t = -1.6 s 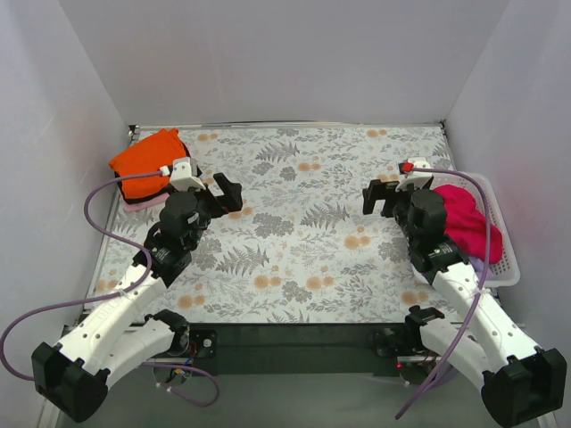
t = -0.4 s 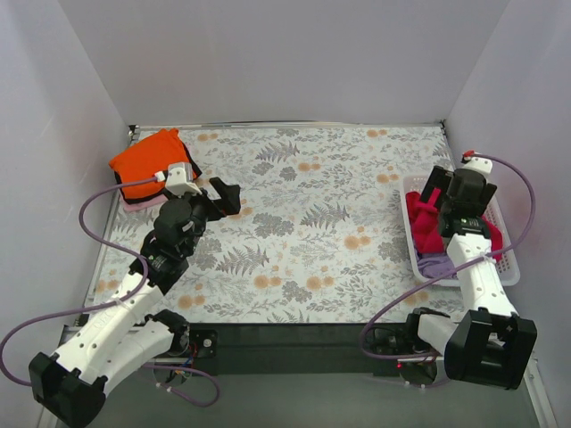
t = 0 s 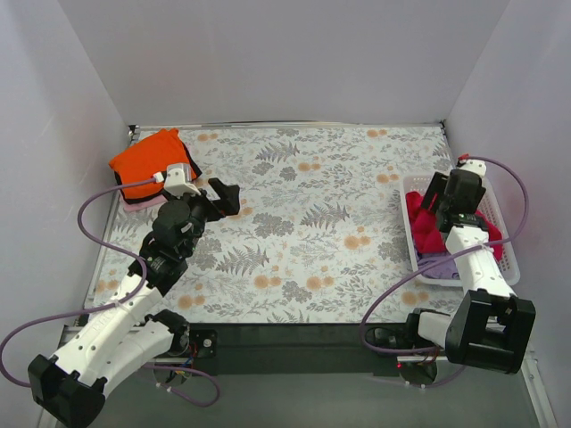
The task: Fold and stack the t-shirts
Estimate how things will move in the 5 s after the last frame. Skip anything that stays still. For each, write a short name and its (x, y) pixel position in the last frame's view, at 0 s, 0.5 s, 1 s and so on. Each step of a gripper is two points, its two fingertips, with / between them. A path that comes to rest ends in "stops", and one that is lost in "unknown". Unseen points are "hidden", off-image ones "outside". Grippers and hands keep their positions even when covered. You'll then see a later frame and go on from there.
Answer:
crimson t-shirt: (454, 223) (444, 210) (433, 196) (414, 195) (390, 199) (390, 199) (390, 201) (389, 205) (331, 127) (297, 171) (282, 205)
robot's left gripper: (208, 190)/(238, 186) (208, 191)/(237, 187) (208, 192)/(237, 187) (207, 192)/(237, 187) (208, 192)/(237, 187) (210, 193)/(239, 188) (211, 193)/(240, 189) (212, 194)/(241, 190) (212, 194)/(241, 189) (214, 196)/(243, 191) (225, 212)/(252, 207)
robot's right gripper: (433, 198)/(456, 206) (442, 204)/(442, 204) (442, 162)/(442, 162) (372, 59)/(372, 59) (353, 161)/(383, 156) (391, 181)/(422, 184) (405, 201)/(416, 203) (412, 193)/(412, 193) (348, 106)/(349, 106) (323, 182)/(352, 174) (318, 203)/(343, 195)

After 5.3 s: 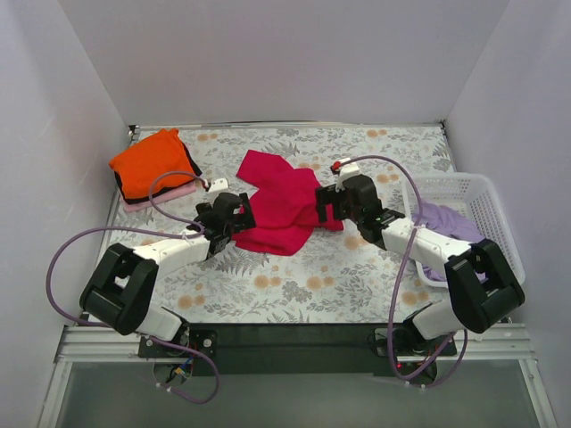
crimson t-shirt: (282, 205) (282, 205) (284, 206) (285, 207) (294, 208) (299, 207) stops
robot's left gripper: (222, 222)/(248, 216) (223, 225)/(239, 220) (231, 228)/(231, 228) (229, 209)/(231, 209) (228, 233)/(238, 230) (232, 233)/(241, 231) (240, 234)/(247, 233) (244, 235)/(251, 234) (246, 236)/(250, 236) stops
robot's right gripper: (317, 207)/(341, 199) (315, 214)/(336, 206) (322, 212)/(322, 212) (327, 189)/(327, 189) (342, 188)/(342, 188) (350, 188)/(350, 188) (355, 186)/(355, 186) (355, 185)/(355, 185) stops

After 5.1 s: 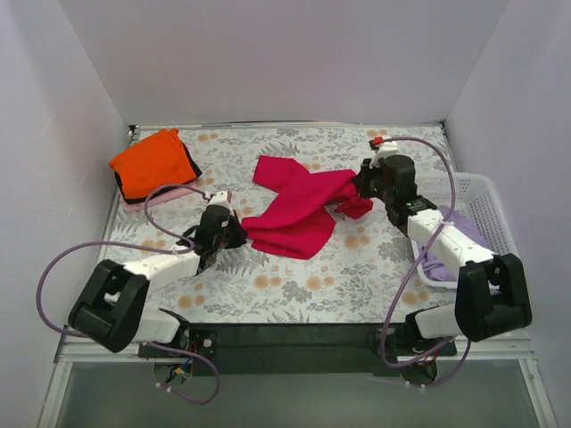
crimson t-shirt: (302, 206) (294, 204) (286, 203) (279, 201) (278, 200) (281, 219) (287, 212) (286, 214) (284, 213) (281, 212) (266, 210)
robot's left gripper: (247, 232)/(247, 232) (228, 201)/(228, 201) (212, 167)/(212, 167) (214, 161)/(214, 161) (205, 152)/(205, 152) (234, 134)/(234, 134) (239, 145)/(239, 145) (241, 153)/(241, 153) (240, 160)/(240, 160) (233, 156)/(233, 156) (206, 140)/(206, 140)
robot's right gripper: (354, 178)/(354, 178) (368, 168)/(368, 168) (382, 162)/(382, 162) (370, 168)/(370, 168) (374, 178)/(374, 178) (358, 165)/(358, 165) (348, 174)/(368, 171) (347, 198)/(359, 196) (348, 210)/(357, 209) (353, 214)/(353, 214) (380, 158)/(380, 158)

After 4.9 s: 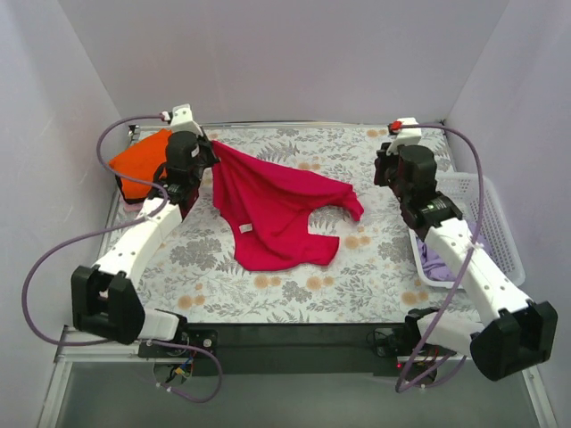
crimson t-shirt: (274, 210) (233, 214) (239, 219) (242, 221) (246, 222) (249, 224) (258, 228) stops
robot's left gripper: (211, 142)/(211, 142) (200, 139)/(200, 139) (204, 172)/(204, 172) (203, 174)/(203, 174) (204, 176)/(204, 176) (200, 181)/(200, 181) (201, 185)/(201, 185) stops
robot's right gripper: (376, 160)/(376, 160) (361, 171)/(363, 170) (303, 175)/(317, 169) (275, 173)/(288, 168) (278, 181)/(279, 181) (318, 216)/(318, 216) (317, 212)/(338, 204) (298, 199)/(313, 191) (295, 200)/(306, 194) (296, 201)/(302, 198) (297, 202)/(297, 202)

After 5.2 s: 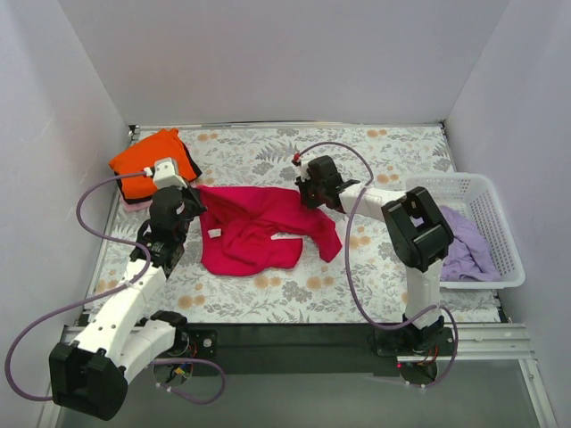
crimson t-shirt: (260, 227) (264, 215) (270, 212) (277, 208) (279, 216) (279, 231) (282, 242) stops
robot's left gripper: (198, 189)/(198, 189) (192, 179)/(192, 179) (195, 162)/(195, 162) (193, 141)/(193, 141) (172, 138)/(172, 138) (198, 124)/(198, 124) (237, 172)/(237, 172) (218, 145)/(244, 141) (217, 176)/(244, 170) (212, 187)/(239, 181) (209, 196)/(237, 190)
robot's right gripper: (302, 200)/(302, 200) (341, 166)/(341, 166) (364, 179)/(364, 179) (373, 171)/(373, 171) (388, 163)/(388, 163) (375, 156)/(375, 156) (350, 192)/(350, 192) (344, 160)/(373, 156) (339, 209)/(366, 204) (328, 239)/(353, 233) (323, 246)/(347, 240)

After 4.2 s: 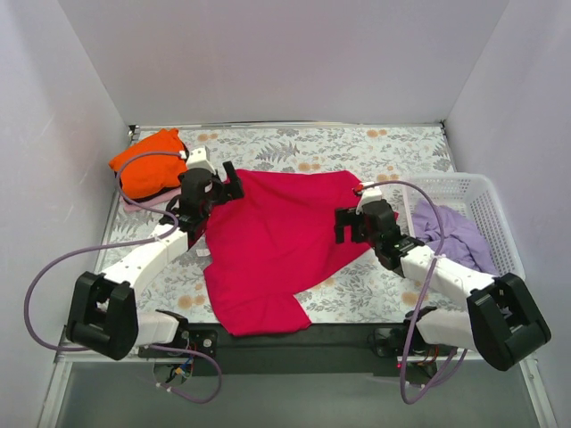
crimson t-shirt: (284, 240) (284, 241) (284, 242) (285, 242) (284, 245) (282, 252) (284, 254) (284, 254) (283, 256) (281, 260) (279, 264)
robot's left gripper: (213, 186)/(241, 180) (210, 193)/(238, 188) (209, 195)/(238, 190) (209, 196)/(238, 191) (209, 196)/(237, 191) (207, 197)/(236, 192) (213, 203)/(240, 198) (218, 203)/(244, 199) (224, 208)/(244, 205) (234, 213)/(234, 213) (229, 220)/(229, 220)
robot's right gripper: (336, 226)/(362, 221) (326, 242)/(350, 236) (324, 248)/(348, 242) (330, 257)/(351, 253) (342, 262)/(342, 262) (342, 277)/(342, 277) (330, 260)/(352, 254) (329, 221)/(354, 216) (325, 236)/(345, 230) (332, 245)/(332, 245) (320, 266)/(320, 266)

